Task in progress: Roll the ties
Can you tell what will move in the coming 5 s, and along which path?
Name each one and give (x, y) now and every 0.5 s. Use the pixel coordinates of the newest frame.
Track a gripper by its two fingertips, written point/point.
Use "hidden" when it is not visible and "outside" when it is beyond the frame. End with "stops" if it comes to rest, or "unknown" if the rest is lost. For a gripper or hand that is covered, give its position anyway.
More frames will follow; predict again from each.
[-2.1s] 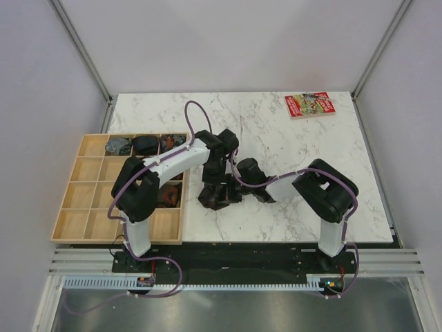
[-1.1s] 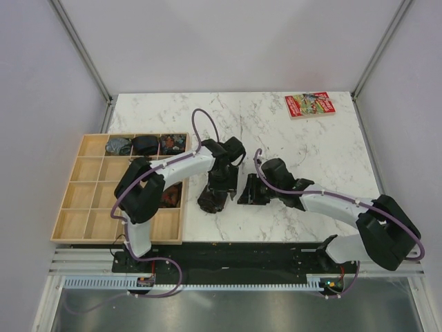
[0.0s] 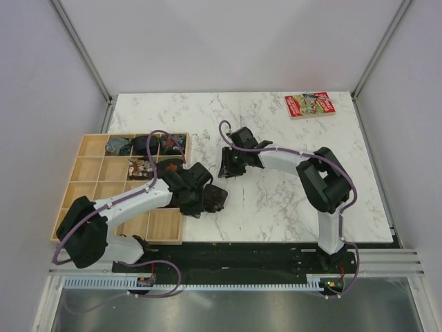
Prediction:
robot's left gripper: (198, 216)/(198, 216) (202, 218)/(202, 218) (210, 209)/(210, 209) (215, 204)/(215, 204) (205, 222)/(211, 220) (195, 195)/(215, 191) (196, 194)/(216, 191) (201, 197)/(219, 194) (206, 203)/(218, 200) (212, 201)/(221, 199) (213, 200)/(220, 198)
robot's right gripper: (220, 176)/(225, 176) (210, 184)/(216, 184) (208, 189)/(214, 190) (210, 184)/(217, 186) (214, 181)/(223, 183) (229, 178)/(241, 180) (237, 189)/(250, 192) (237, 192)/(248, 195) stops

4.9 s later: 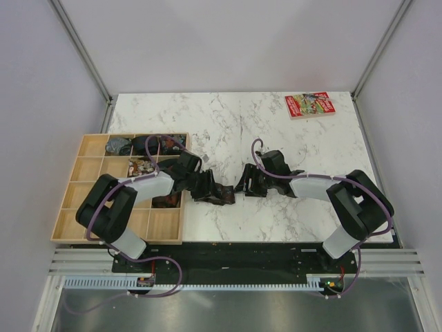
dark patterned rolled tie: (221, 194) (216, 192) (196, 199) (175, 211) (166, 216) (166, 215) (166, 214) (165, 216) (165, 218) (164, 220) (162, 222)
robot's left gripper: (213, 200)/(221, 198) (210, 198)/(217, 196) (193, 199)/(200, 198) (164, 221)/(172, 218) (160, 230)/(168, 227) (160, 223)/(166, 218) (161, 223)/(169, 217) (153, 226)/(169, 214) (154, 206)/(163, 200) (157, 219)/(166, 213) (154, 213)/(167, 203)
robot's right gripper: (234, 191)/(245, 194) (238, 191)/(249, 194) (243, 191)/(254, 195) stops

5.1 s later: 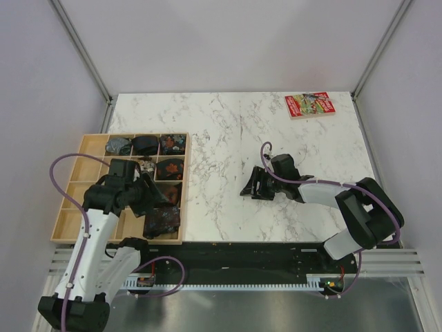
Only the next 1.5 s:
robot's left gripper: (154, 208)/(166, 198) (151, 185)/(164, 177) (161, 169)/(172, 162) (164, 161)/(176, 156)
robot's right gripper: (241, 194)/(251, 197) (245, 187)/(257, 189) (254, 166)/(267, 166) (273, 159)/(288, 159)

